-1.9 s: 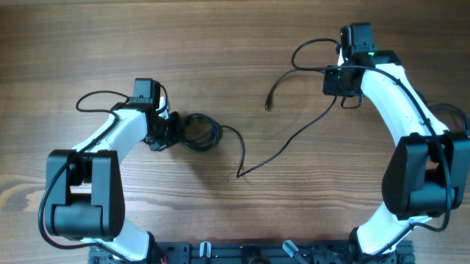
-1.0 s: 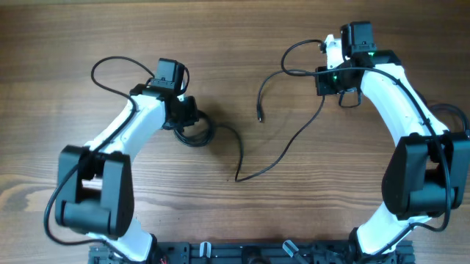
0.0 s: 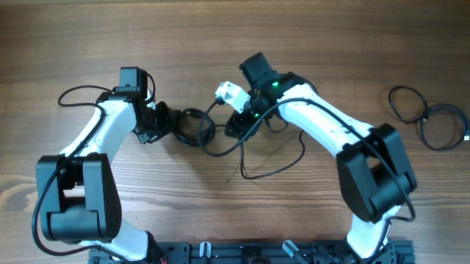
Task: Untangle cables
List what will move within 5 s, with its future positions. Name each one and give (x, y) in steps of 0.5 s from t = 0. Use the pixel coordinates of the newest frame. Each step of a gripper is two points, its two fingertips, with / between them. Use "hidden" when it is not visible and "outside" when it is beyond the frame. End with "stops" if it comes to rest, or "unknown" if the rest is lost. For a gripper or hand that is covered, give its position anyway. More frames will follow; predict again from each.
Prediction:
long thin black cable: (253, 138) (262, 131) (263, 131) (269, 141) (276, 134) (282, 119) (276, 119) (273, 115) (275, 118) (336, 98) (410, 119)
robot's left gripper: (170, 131)/(172, 129) (169, 136)/(178, 130) (178, 136)/(187, 130) stops
robot's right gripper: (227, 134)/(236, 116) (217, 134)/(225, 115) (223, 126)/(223, 124) (228, 119)/(228, 119) (257, 99)/(257, 99) (294, 83)/(294, 83) (272, 96)/(297, 100) (253, 109)/(271, 107) (259, 117)/(266, 114) (296, 89)/(298, 88) (449, 90)/(452, 91)

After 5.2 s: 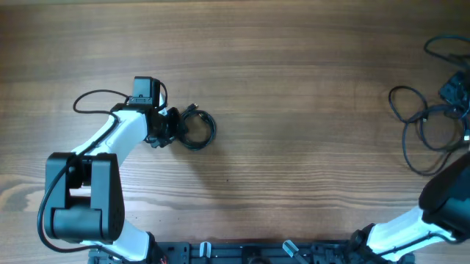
long thin black cable: (436, 132) (435, 128) (433, 125) (432, 121) stops
tightly coiled black cable: (196, 128) (200, 128) (203, 127) (206, 126) (207, 128) (209, 130) (210, 131) (208, 133) (207, 128) (206, 126) (210, 124)
robot's left gripper: (176, 136)/(187, 129) (176, 136)/(188, 129) (177, 135)/(186, 129) (190, 132)/(191, 131) (186, 127)/(193, 123) (192, 134)/(198, 129) (191, 132)/(198, 128) (190, 142)/(195, 140) (197, 140)/(198, 139) (192, 139)/(193, 139) (176, 133)/(176, 132)
robot's right gripper: (460, 99)/(462, 101) (417, 92)/(444, 112) (314, 81)/(345, 88) (237, 111)/(262, 114) (217, 125)/(244, 129) (229, 132)/(244, 133) (221, 127)/(236, 128) (224, 133)/(225, 133) (228, 127)/(228, 127) (258, 113)/(258, 113) (289, 102)/(290, 102)

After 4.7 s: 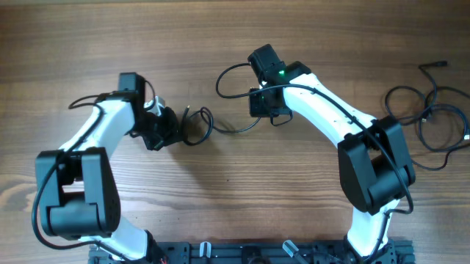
tightly coiled black cable: (206, 125) (213, 122) (241, 122) (243, 133) (211, 128) (223, 128) (225, 127) (217, 121) (216, 117) (221, 115) (224, 110)
robot's left gripper: (184, 138)/(185, 138) (171, 137)/(174, 133) (165, 136)/(173, 128) (218, 129)/(237, 127) (177, 135)/(183, 131) (199, 131)/(203, 126) (190, 120)/(205, 110) (188, 119)/(192, 119) (194, 131)/(195, 131) (207, 123)/(208, 123) (205, 126)/(216, 121)
robot's right gripper: (261, 111)/(262, 111) (305, 99)/(305, 99) (264, 115)/(265, 115) (268, 125)/(269, 125) (272, 123)/(272, 123) (266, 113)/(267, 113) (266, 112)/(267, 112) (265, 112)/(267, 112) (255, 103)/(272, 103) (215, 129)/(228, 127) (229, 119)/(229, 119)

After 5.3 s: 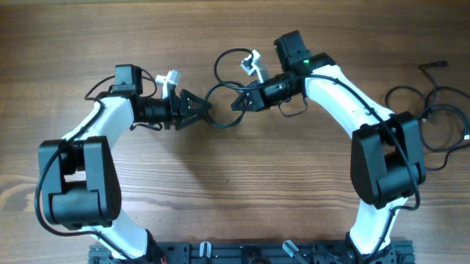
tightly coiled black cable: (224, 105) (224, 105) (225, 102) (254, 101) (232, 97) (222, 98) (219, 111) (213, 119) (221, 123) (225, 124) (225, 123)
robot's left gripper: (204, 115)/(210, 106) (210, 118)/(214, 115) (212, 117)/(212, 117) (193, 123)/(193, 123) (201, 134)/(218, 122) (210, 116)/(213, 113) (187, 127)/(188, 127) (177, 124)/(177, 124) (201, 121)/(201, 121) (202, 120)/(202, 120) (205, 119)/(206, 119)
robot's right gripper: (232, 108)/(232, 108) (232, 108)/(233, 108) (234, 106)/(234, 106) (285, 94)/(286, 94) (239, 90)/(239, 90) (235, 91)/(236, 91) (251, 106)/(252, 106) (259, 99)/(263, 99) (234, 110)/(243, 111) (223, 116)/(237, 115) (229, 121)/(243, 119)

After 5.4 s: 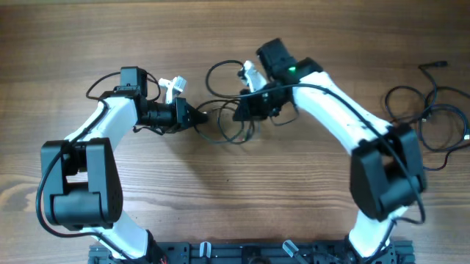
tightly coiled black cable: (225, 122) (219, 125) (213, 128) (214, 123) (213, 117) (212, 115) (215, 115) stops
robot's left gripper: (206, 119)/(206, 119) (187, 129)/(204, 116) (194, 122)/(213, 110) (212, 119)/(222, 106) (212, 119)/(223, 105) (212, 113)/(212, 113) (209, 130)/(221, 110) (218, 124)/(222, 112) stops
robot's right gripper: (235, 118)/(235, 118) (257, 101)/(257, 101) (240, 129)/(240, 129) (229, 99)/(229, 99) (223, 81)/(223, 81) (222, 80)/(222, 80) (222, 78)/(222, 78) stops

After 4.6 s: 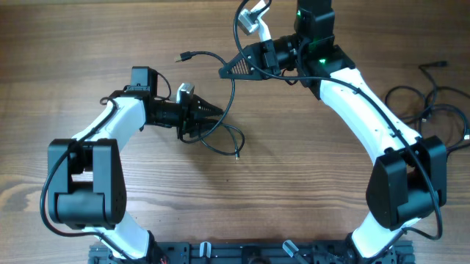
tightly coiled black cable: (215, 115) (217, 114) (218, 112) (226, 110) (210, 114) (196, 111) (196, 111) (194, 113) (193, 115) (195, 113) (198, 109)
robot's left gripper: (219, 123)/(222, 112) (219, 121)/(221, 116) (206, 121)/(206, 121) (182, 120)/(182, 119) (160, 123)/(161, 122) (168, 123)/(168, 123) (176, 123)/(176, 122) (179, 128)/(184, 115) (181, 121)/(182, 119) (177, 95)/(177, 95) (182, 94)/(182, 94)
robot's right gripper: (221, 76)/(221, 76) (221, 76)/(221, 76) (222, 76)/(222, 76) (290, 79)/(290, 79) (362, 96)/(362, 96) (261, 110)/(270, 114) (190, 111)/(211, 120) (199, 116)/(199, 116) (195, 114)/(195, 114) (224, 97)/(225, 97) (212, 105)/(218, 109)

